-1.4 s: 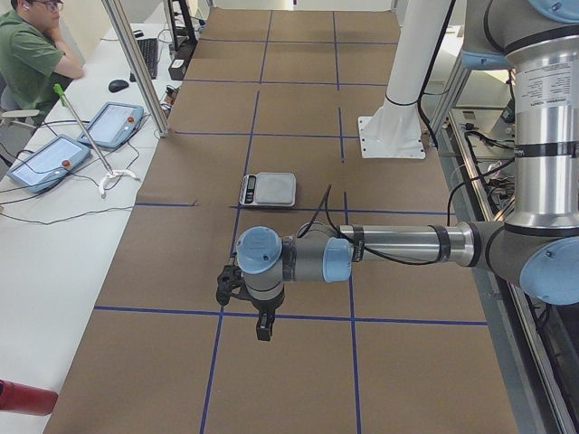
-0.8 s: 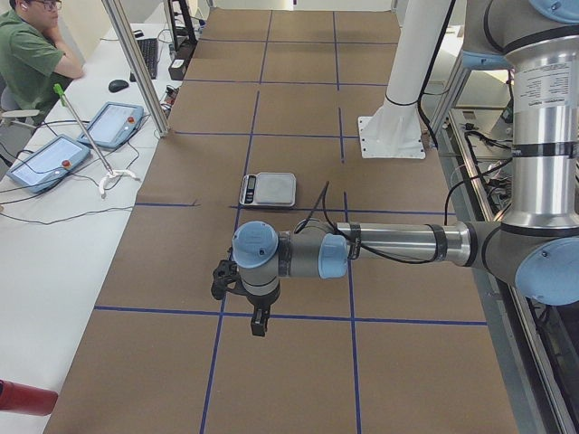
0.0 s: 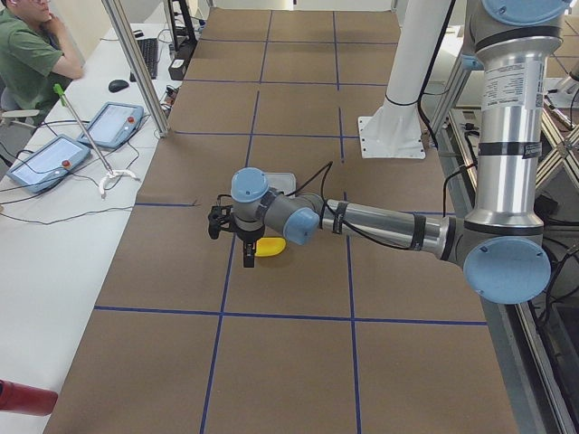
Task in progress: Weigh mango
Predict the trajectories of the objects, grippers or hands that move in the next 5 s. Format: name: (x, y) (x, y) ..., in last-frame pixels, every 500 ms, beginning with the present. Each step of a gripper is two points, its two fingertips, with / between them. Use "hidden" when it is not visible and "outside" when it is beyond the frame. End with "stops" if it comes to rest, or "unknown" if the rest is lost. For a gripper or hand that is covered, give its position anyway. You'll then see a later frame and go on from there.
yellow mango: (267, 247) (267, 247) (267, 247) (268, 241) (271, 230) (266, 203) (260, 176) (268, 183) stops
black robot gripper: (249, 267)/(251, 253) (256, 264)/(257, 250) (263, 260)/(264, 246) (268, 253)/(269, 239) (271, 242)/(272, 228) (266, 214)/(267, 202) (261, 186)/(262, 175) (268, 192)/(268, 181) (254, 192)/(256, 181) (233, 203)/(235, 192) (220, 235)/(222, 224)

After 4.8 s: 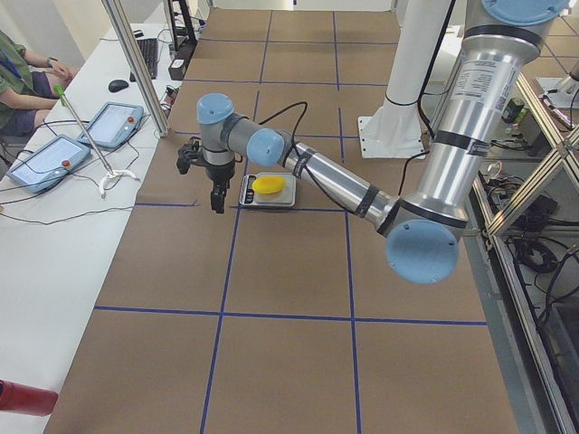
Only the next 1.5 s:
black robot gripper: (218, 213)/(220, 202) (222, 260)/(225, 250) (225, 308)/(231, 297) (232, 324)/(239, 315)

